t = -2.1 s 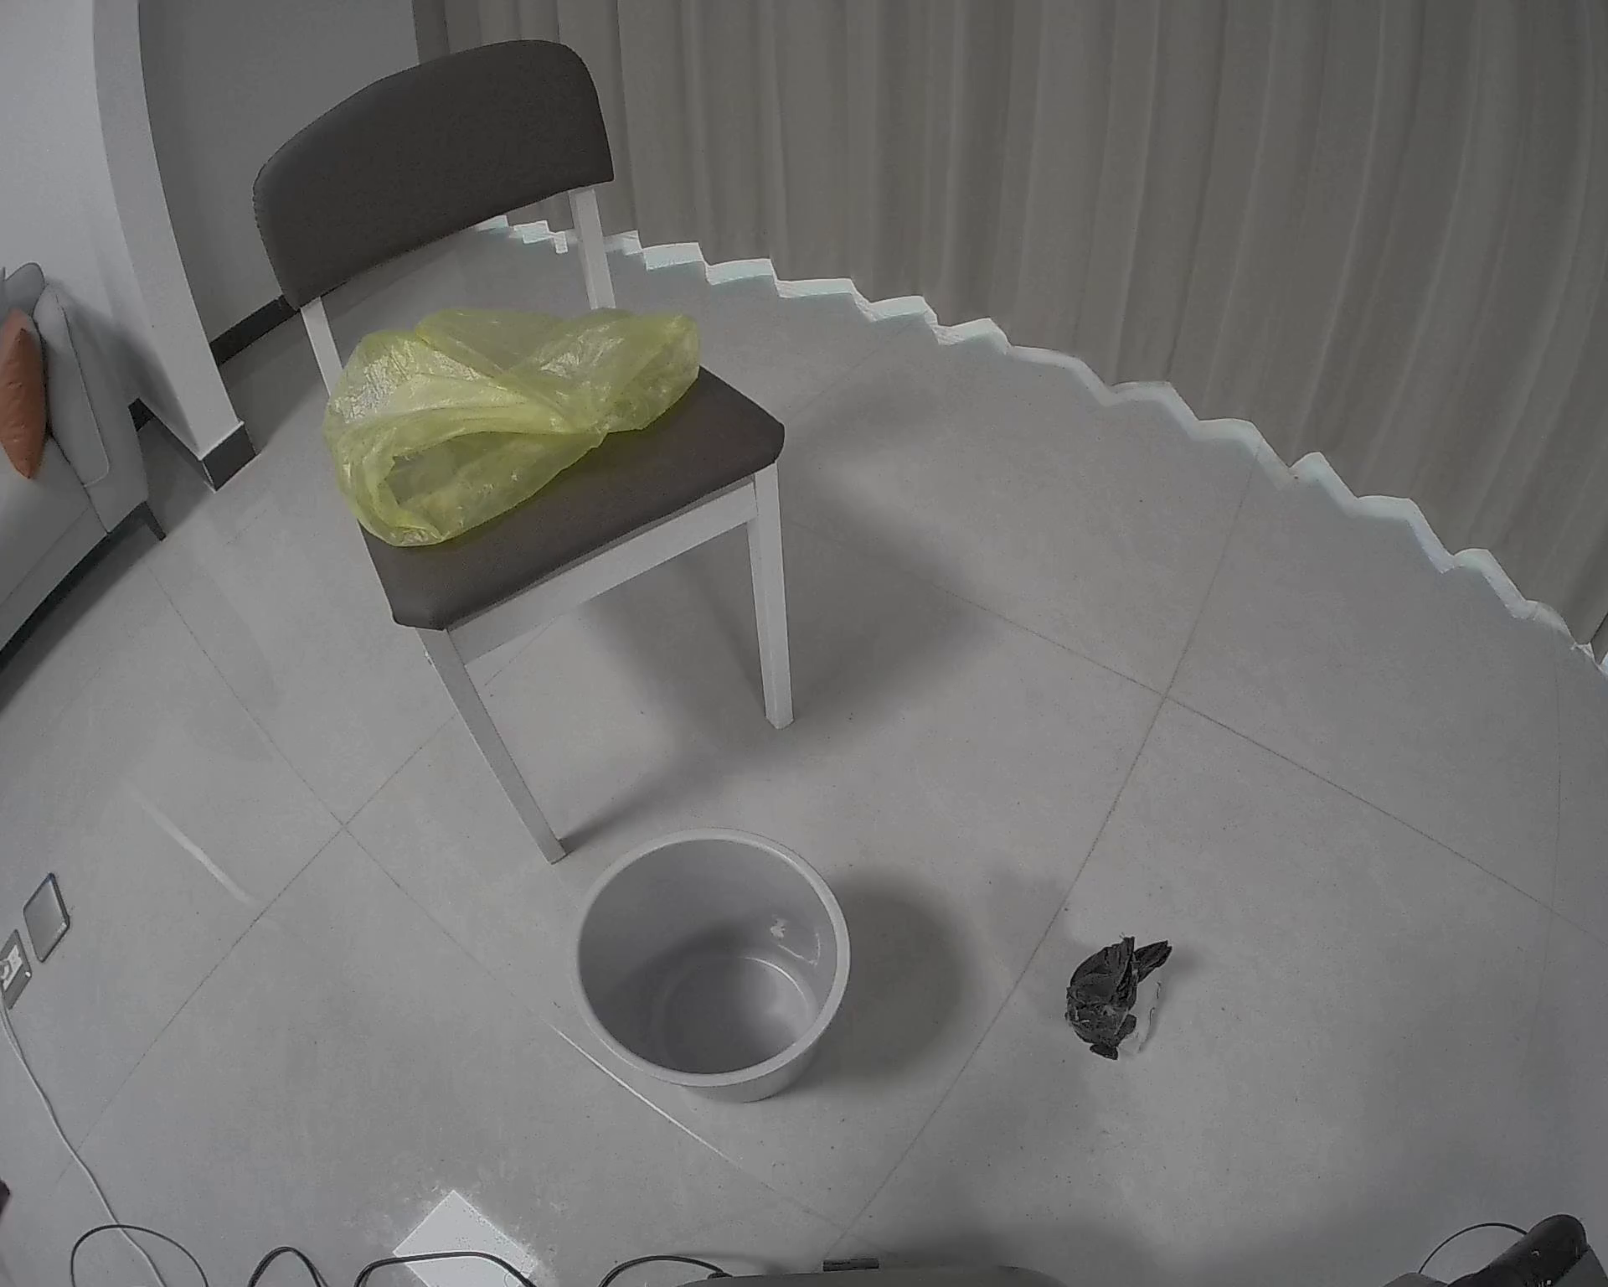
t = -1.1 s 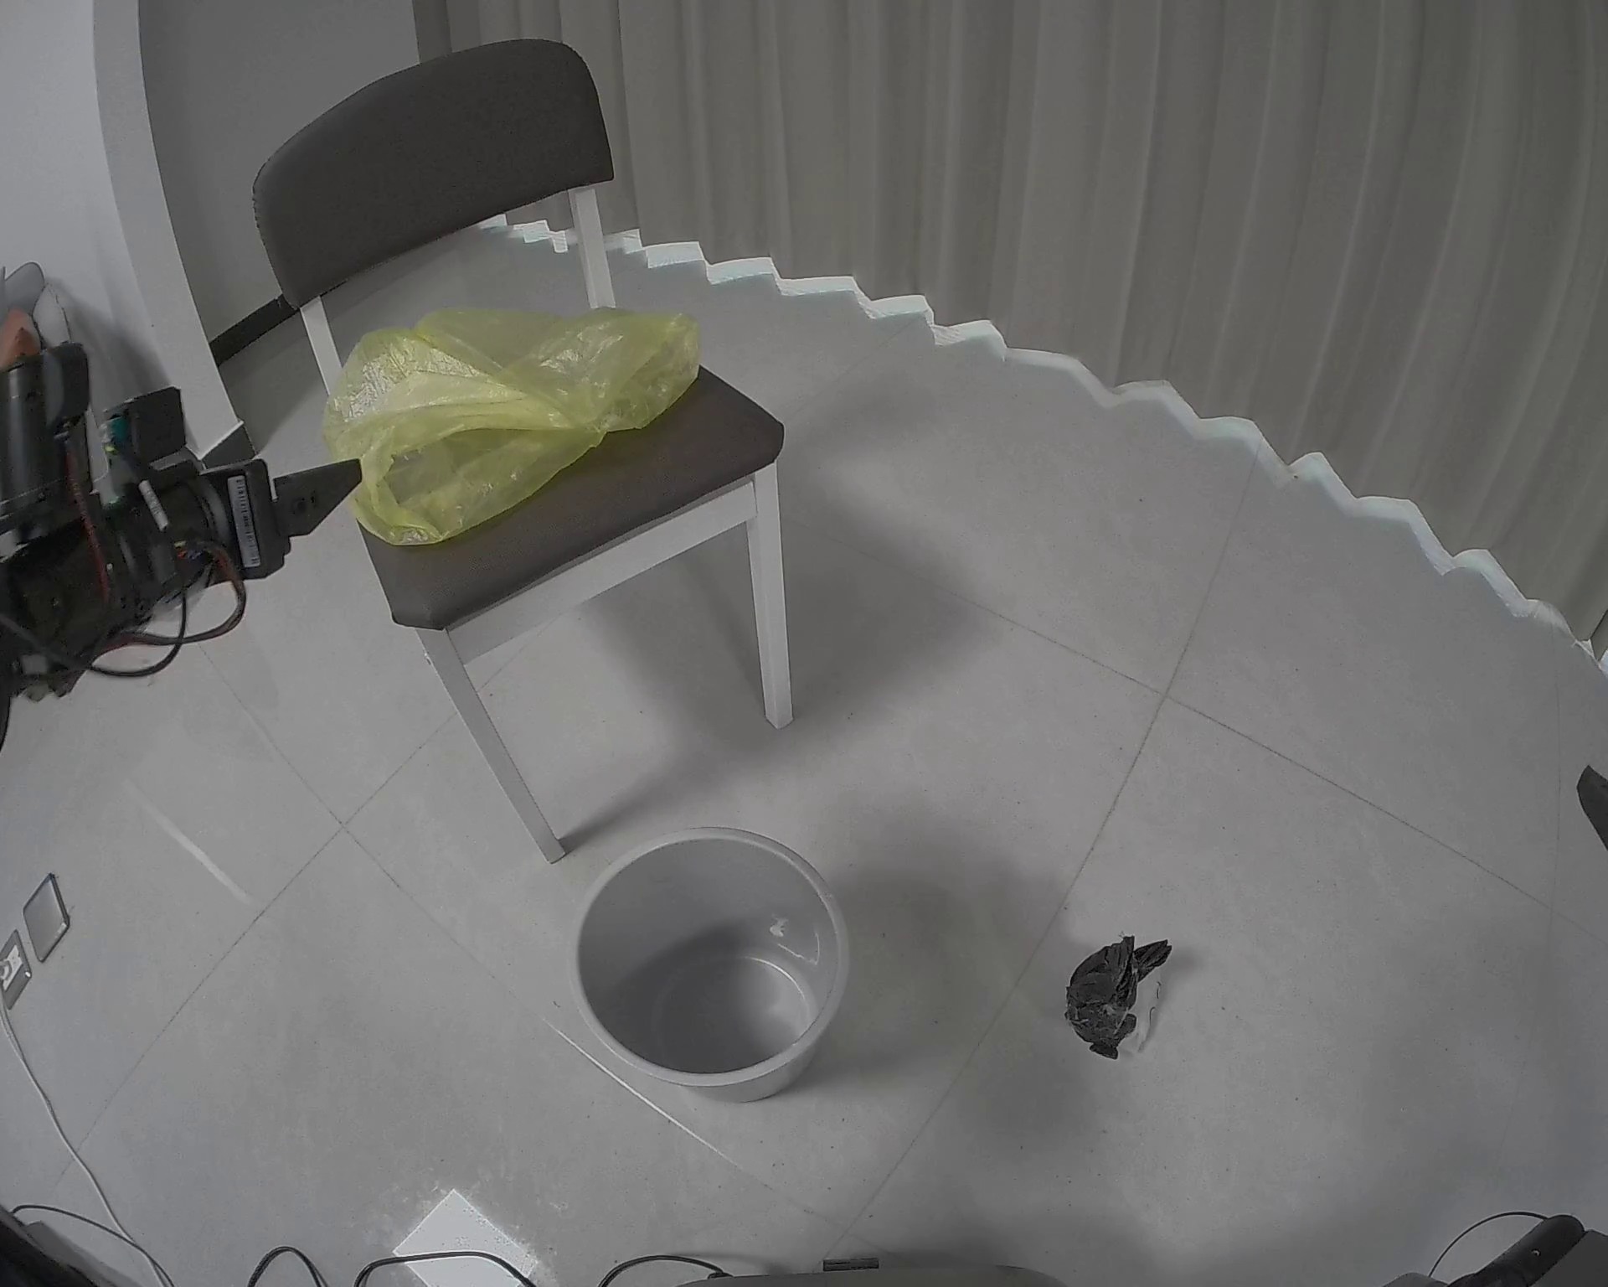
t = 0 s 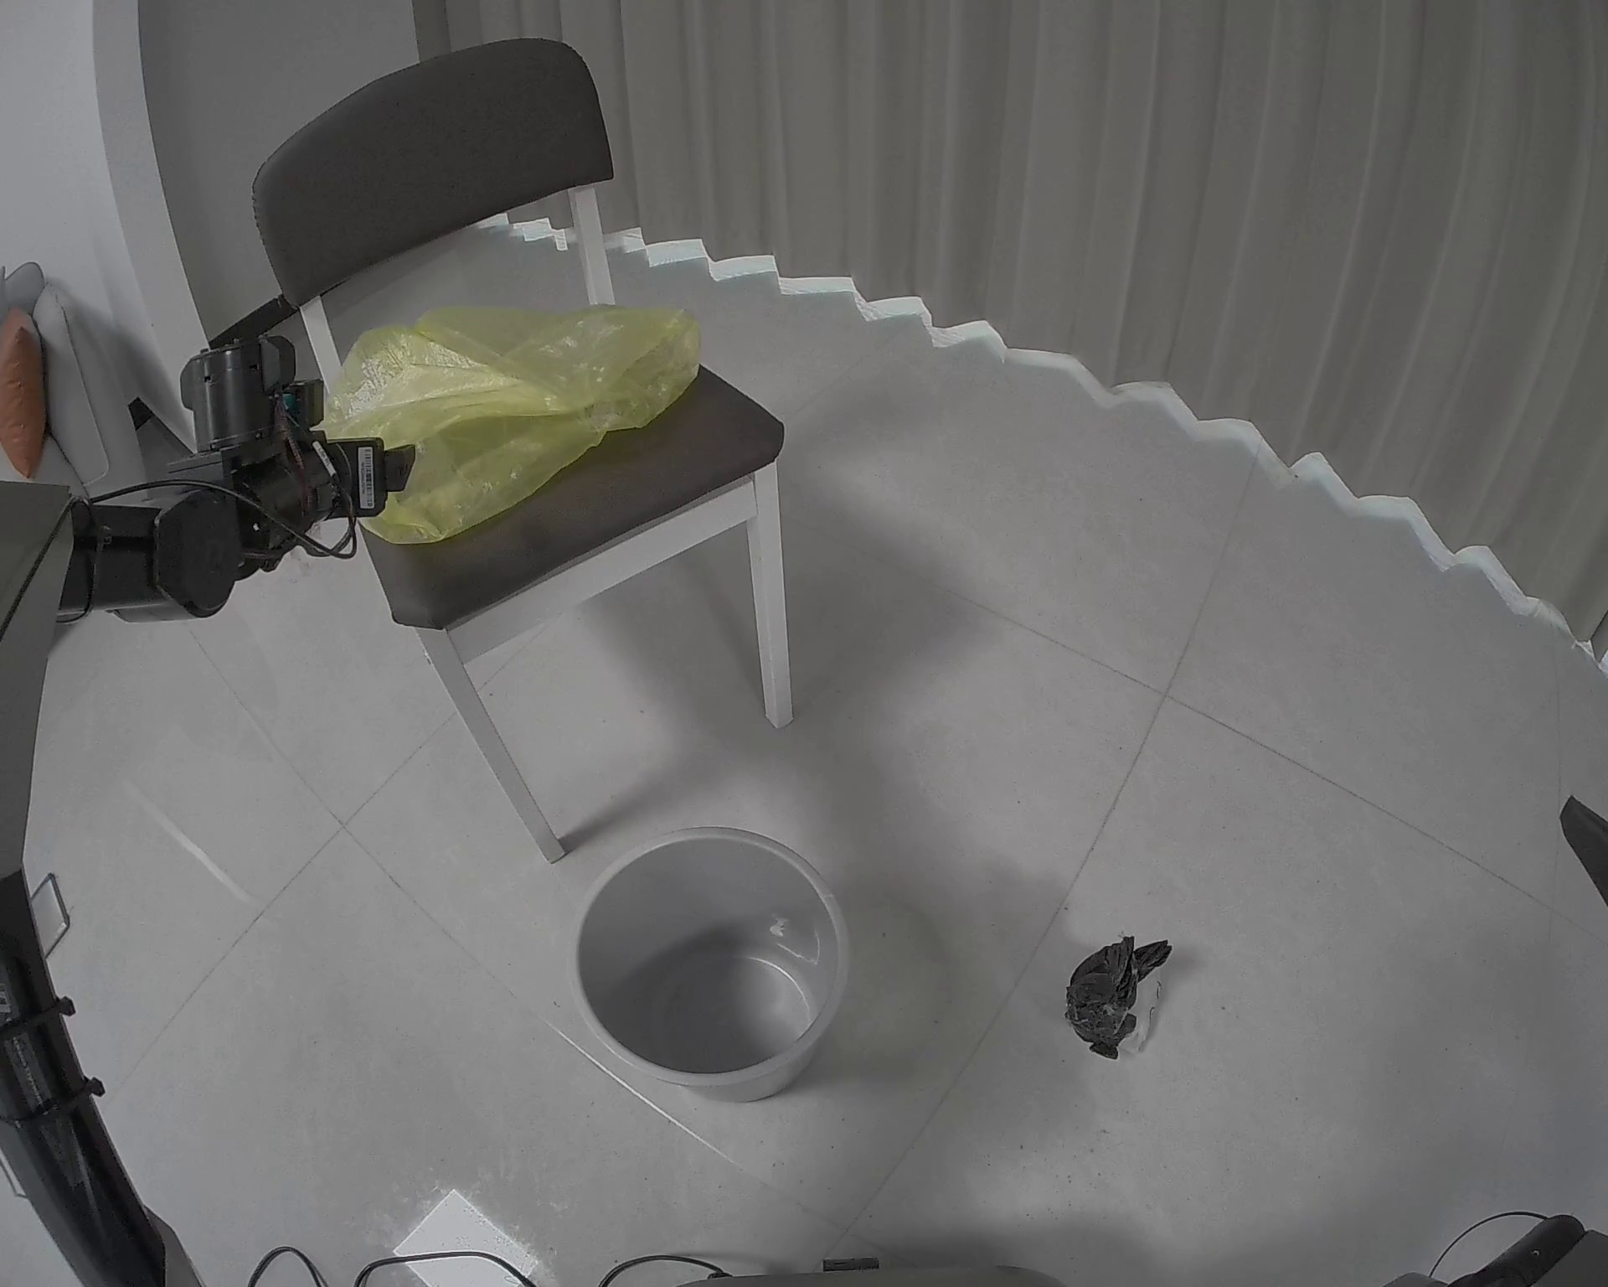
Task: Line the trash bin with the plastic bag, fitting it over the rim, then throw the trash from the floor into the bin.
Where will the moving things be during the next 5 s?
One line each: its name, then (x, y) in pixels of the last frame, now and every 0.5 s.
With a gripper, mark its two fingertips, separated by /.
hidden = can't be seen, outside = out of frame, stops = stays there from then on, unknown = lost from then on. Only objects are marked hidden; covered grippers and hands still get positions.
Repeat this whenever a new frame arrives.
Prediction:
yellow plastic bag: (498, 412) (498, 412) (499, 411) (501, 404) (504, 401) (508, 435) (497, 538) (540, 665) (661, 657) (725, 701) (767, 722)
robot's left gripper: (304, 465)/(410, 463) (325, 483)/(427, 482) (344, 487)/(392, 487) (367, 472)/(372, 472) (354, 429)/(360, 429) (378, 446)/(384, 446) (344, 463)/(351, 466) (363, 483)/(370, 489) (405, 464)/(411, 471) (495, 477)/(502, 487) (550, 433)/(559, 445)
robot's right gripper: (1567, 806)/outside (1560, 816)/outside (1553, 822)/outside (1551, 824)/outside (1567, 809)/outside (1577, 802)/outside (1556, 840)/(1604, 751) (1538, 856)/(1577, 777) (1487, 817)/(1520, 785) (1422, 863)/(1460, 830) (1338, 868)/(1390, 821)

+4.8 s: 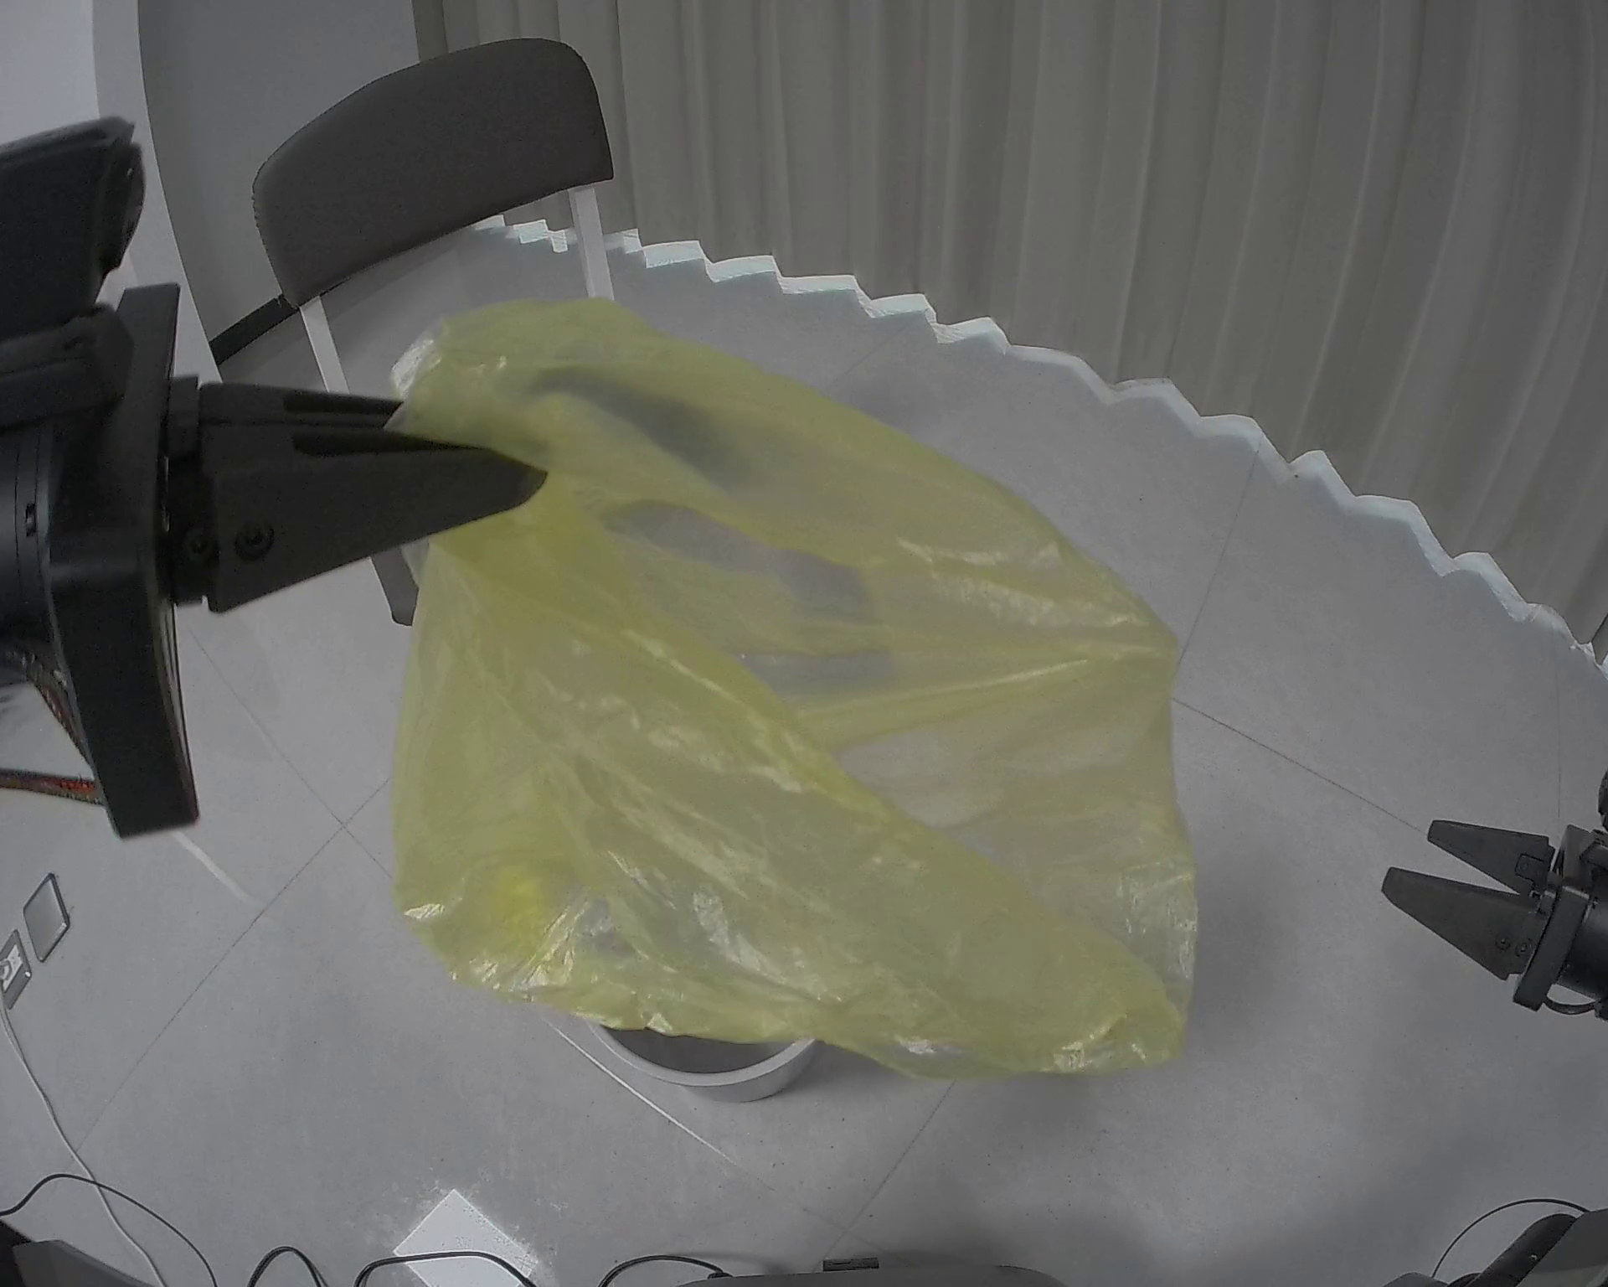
yellow plastic bag: (764, 727) (771, 716) (831, 693) (868, 690) (846, 720) (808, 758) (785, 795) (774, 834) (769, 856) (743, 936) (734, 989)
gray trash bin: (713, 965) (713, 965) (713, 965) (713, 965) (713, 965) (713, 965) (713, 972) (712, 982) (709, 1018) (707, 1035) (706, 1036)
robot's left gripper: (540, 473)/(548, 485) (564, 365)/(574, 376) (617, 325)/(628, 334) (647, 349)/(658, 359) (538, 458)/(547, 464) (524, 632)/(532, 636) (537, 718)/(544, 720) (555, 748)/(562, 750) (545, 782)/(552, 784) (480, 936)/(486, 939) (478, 952)/(484, 955)
robot's right gripper: (1389, 881)/(1430, 840) (1229, 912)/(1301, 855) (1150, 990)/(1229, 915) (1197, 979)/(1220, 954) (1171, 892)/(1175, 888) (1042, 816)/(1047, 813) (963, 850)/(968, 848) (949, 878)/(954, 875) (951, 893)/(956, 889) (926, 982)/(931, 978) (934, 1012)/(938, 1008)

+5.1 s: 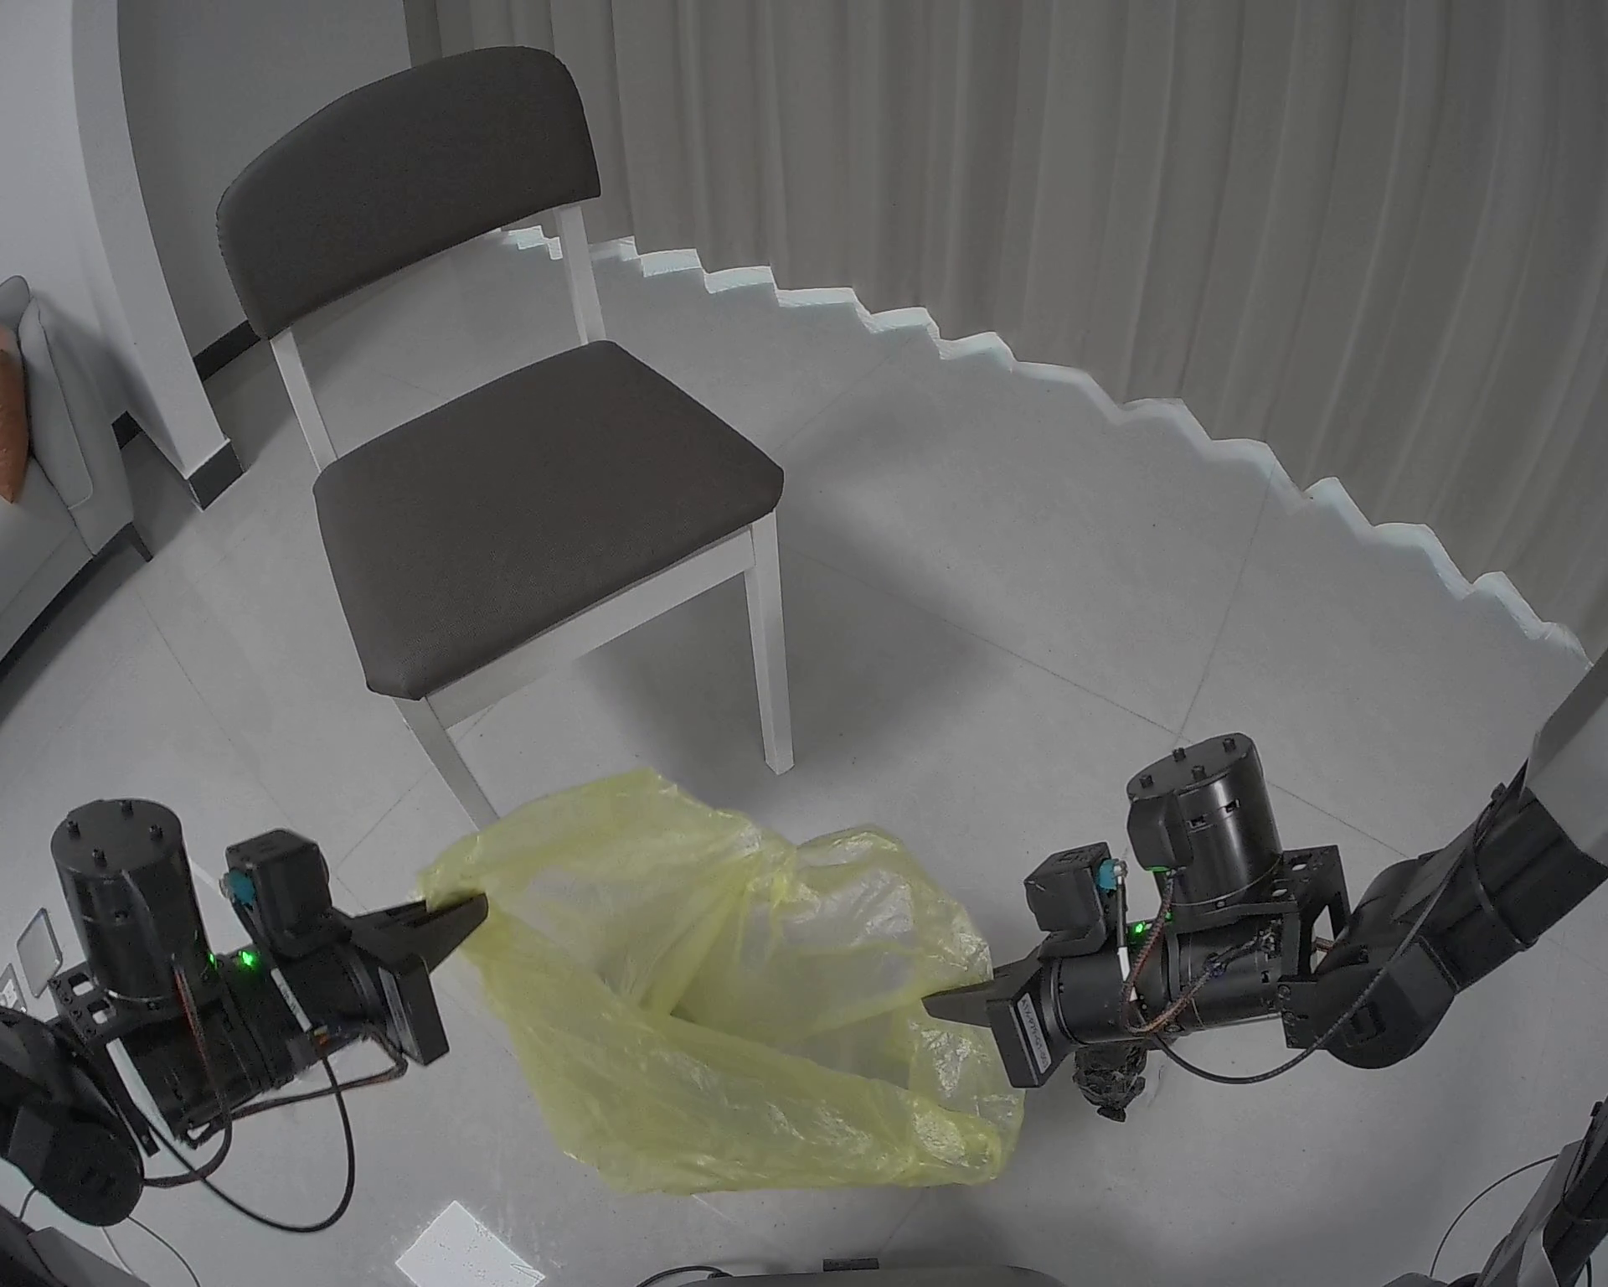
yellow plastic bag: (734, 998) (744, 935) (715, 990) (686, 1046) (702, 1039) (703, 1070) (706, 1089) (719, 1082) (729, 1071) stops
robot's left gripper: (481, 910)/(487, 913) (511, 896)/(517, 899) (483, 1010)/(489, 1012) (440, 1005)/(445, 1008) (460, 1018)/(466, 1020) (491, 1091)/(495, 1094) (478, 1058)/(483, 1060) (505, 1113)/(510, 1116) (514, 1097)/(519, 1099) (514, 1077)/(519, 1079) (473, 1061)/(559, 1095)
robot's right gripper: (930, 1008)/(935, 1004) (915, 997)/(920, 993) (893, 1048)/(897, 1044) (879, 1117)/(884, 1113) (880, 1078)/(885, 1075) (887, 1116)/(892, 1112) (882, 1121)/(886, 1118) (889, 1077)/(894, 1074) (887, 1095)/(951, 1047) (837, 1020)/(930, 944) (748, 1025)/(834, 937)

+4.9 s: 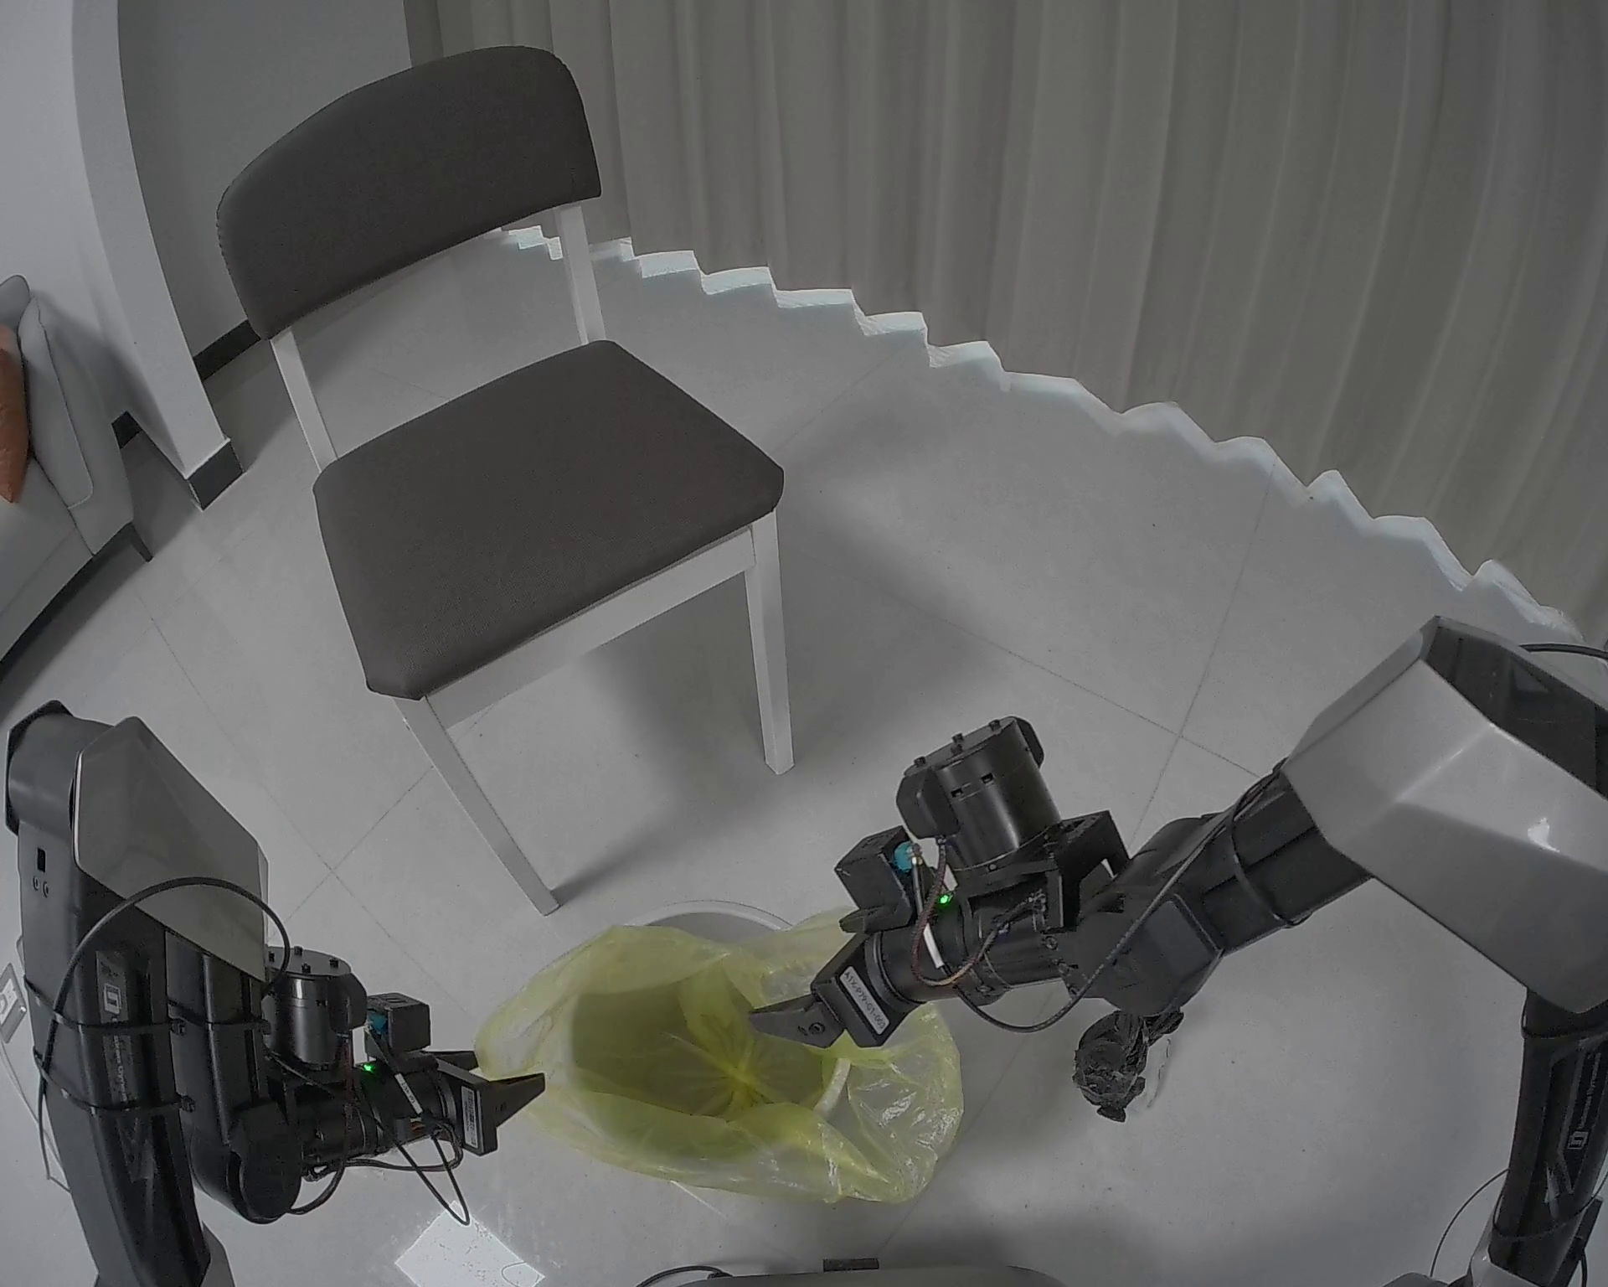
yellow plastic bag: (729, 1058) (729, 1060) (726, 1053) (718, 1033) (714, 1024) (719, 1025) (719, 1024) (719, 1023) (719, 1023) (717, 1026) (706, 1033)
robot's left gripper: (488, 1067)/(542, 1088) (470, 1063)/(568, 1103) (462, 1046)/(562, 1081) (456, 1028)/(558, 1062) (451, 1026)/(553, 1058) (449, 1028)/(552, 1059) (447, 1033)/(549, 1062) (441, 1029)/(541, 1053) (449, 1024)/(547, 1046) (451, 1033)/(548, 1053) (452, 1049)/(548, 1069)
robot's right gripper: (758, 1019)/(847, 934) (720, 1025)/(801, 936) (756, 947)/(760, 942) (726, 894)/(730, 890) (748, 879)/(752, 876) (748, 894)/(774, 870) (741, 898)/(826, 834) (855, 1017)/(940, 949) (885, 1011)/(892, 1005) (881, 1009)/(885, 1006) (848, 1032)/(852, 1028)

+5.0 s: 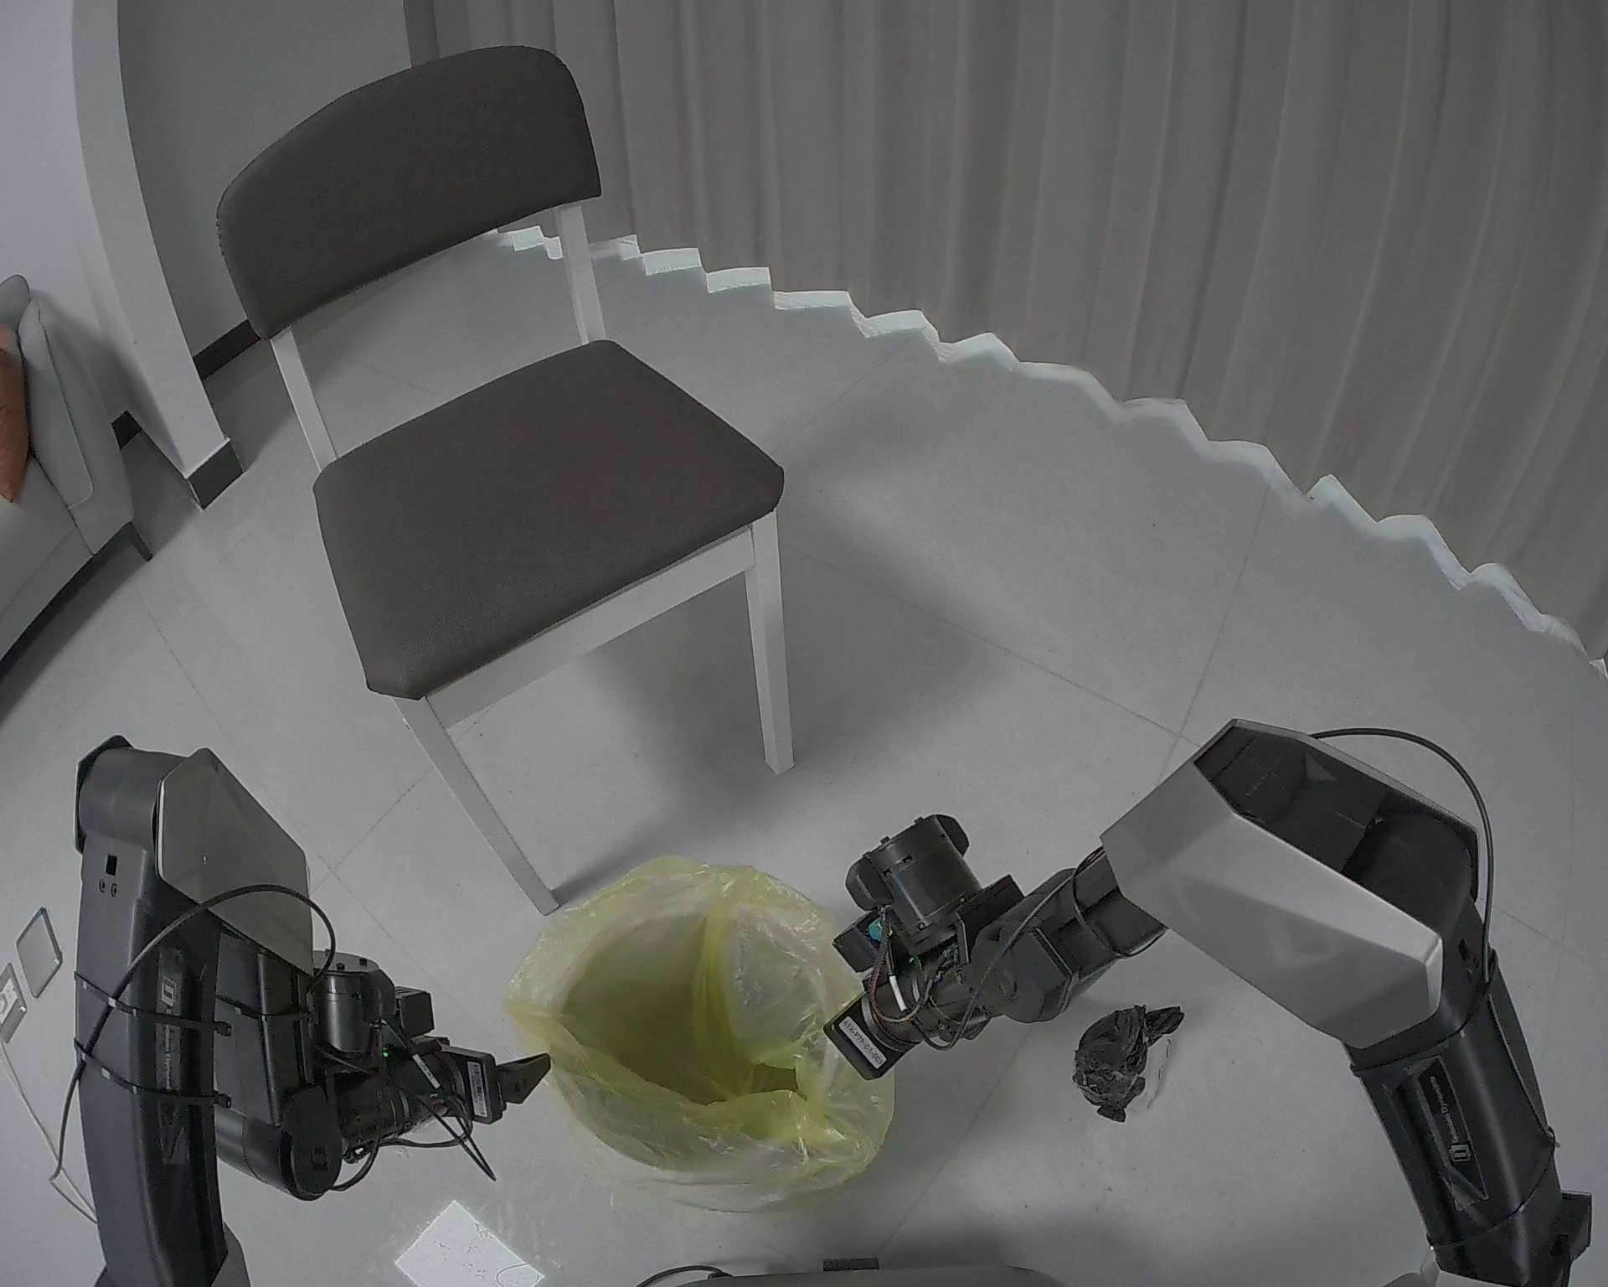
robot's left gripper: (452, 1049)/(548, 1069) (445, 1051)/(541, 1070) (437, 1053)/(537, 1077) (512, 1039)/(620, 1064) (573, 1061)/(589, 1065) (521, 1093)/(526, 1094) (538, 1092)/(543, 1093) (534, 1099)/(539, 1101) (527, 1126)/(533, 1127) (480, 1112)/(582, 1146) (463, 1110)/(567, 1143)
robot's right gripper: (848, 1032)/(852, 1028) (858, 1051)/(885, 1028) (832, 1072)/(915, 1000) (851, 1060)/(939, 987) (856, 1047)/(944, 974) (850, 1036)/(940, 964) (853, 1036)/(942, 966) (855, 1038)/(944, 968) (846, 1052)/(932, 983) (857, 1045)/(944, 974) (805, 1043)/(896, 958)

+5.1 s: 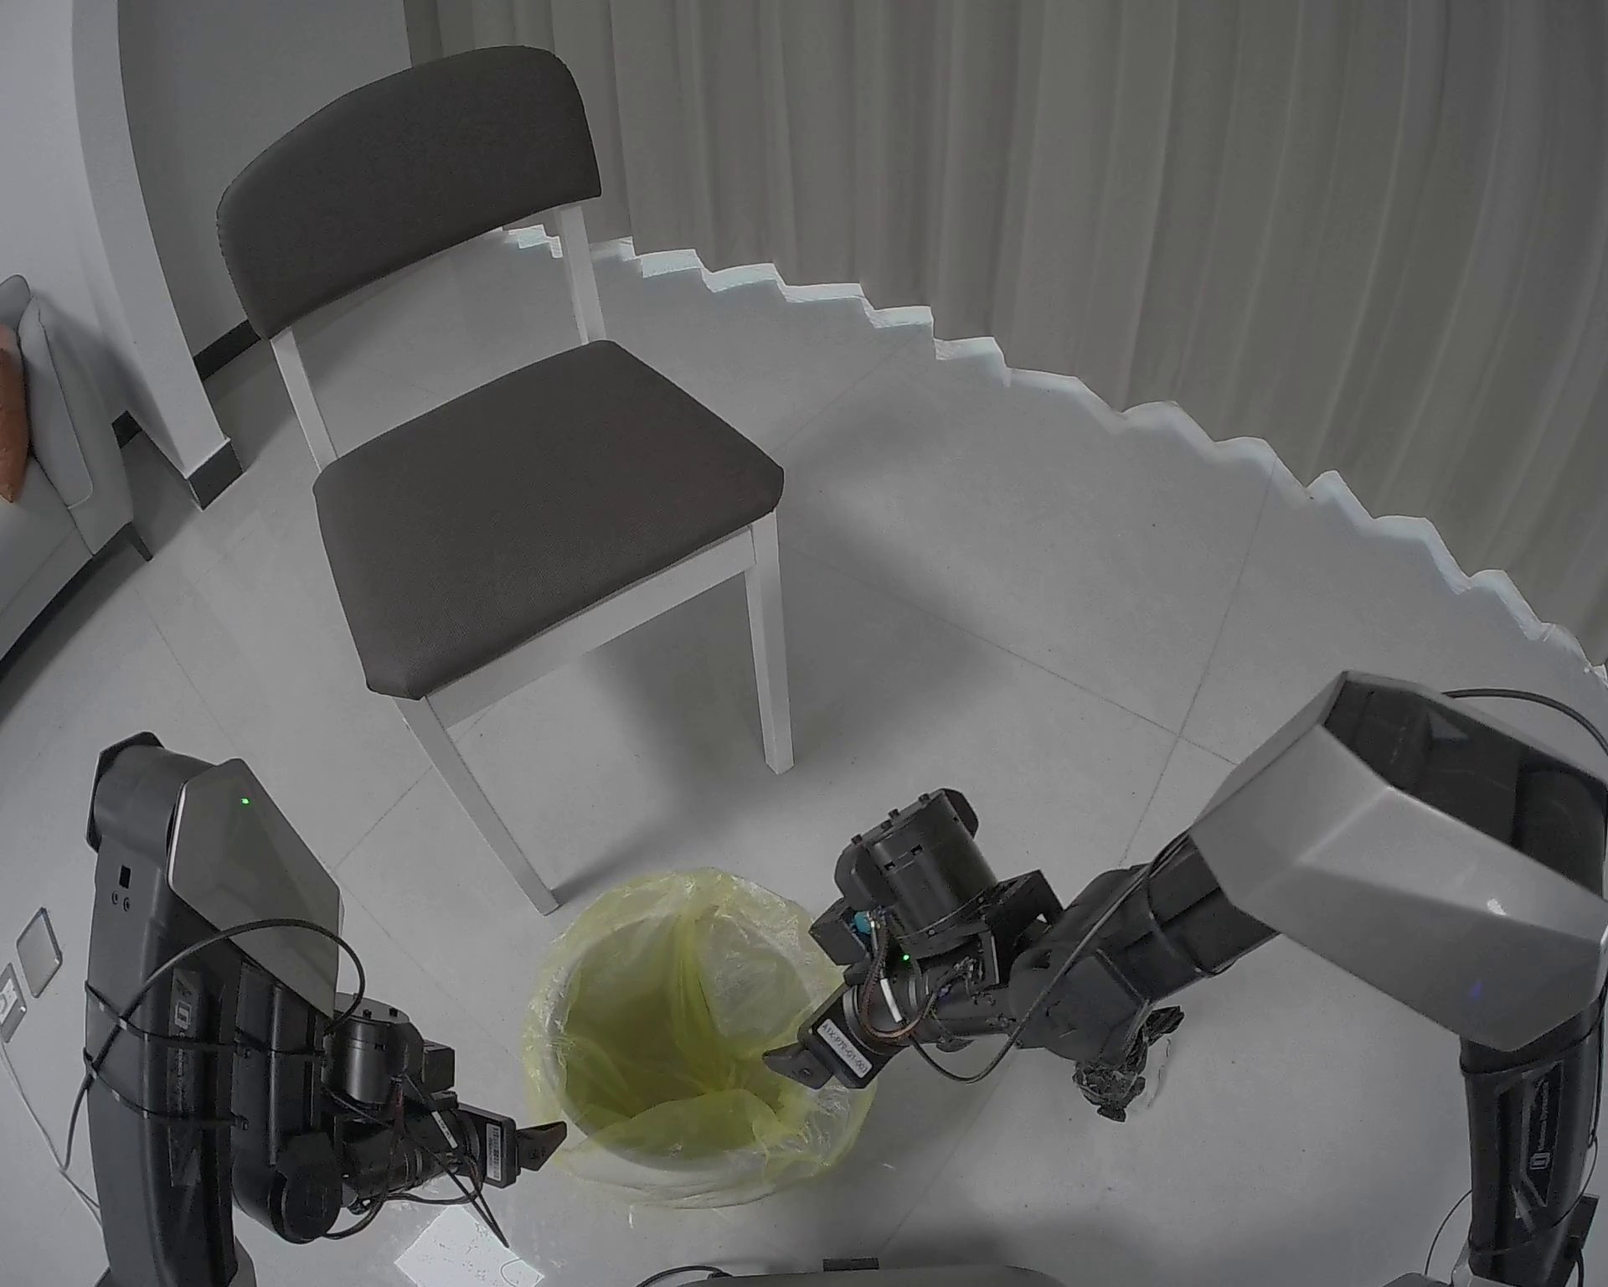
yellow plastic bag: (696, 1038) (696, 1038) (694, 1037) (697, 1036) (697, 1037) (696, 1038) (696, 1037) (697, 1015) (699, 963) stops
gray trash bin: (691, 1038) (691, 1038) (691, 1038) (691, 1038) (689, 1038) (688, 1038) (688, 1037) (691, 1015) (696, 963) stops
robot's left gripper: (460, 1105)/(564, 1138) (451, 1090)/(558, 1124) (451, 1080)/(558, 1114) (458, 995)/(564, 1011) (437, 961)/(541, 974) (428, 967)/(531, 984) (403, 971)/(507, 988) (410, 971)/(513, 985) (409, 972)/(513, 986) (412, 987)/(517, 1003) (419, 996)/(524, 1012)
robot's right gripper: (779, 1055)/(869, 969) (770, 1109)/(846, 1019) (820, 1150)/(877, 1050) (836, 1094)/(911, 994) (930, 991)/(1021, 899) (1027, 960)/(1115, 889) (1079, 968)/(1161, 915) (1069, 929)/(1148, 885) (1060, 871)/(1139, 834) (1076, 912)/(1152, 876) (1093, 1001)/(1167, 965)

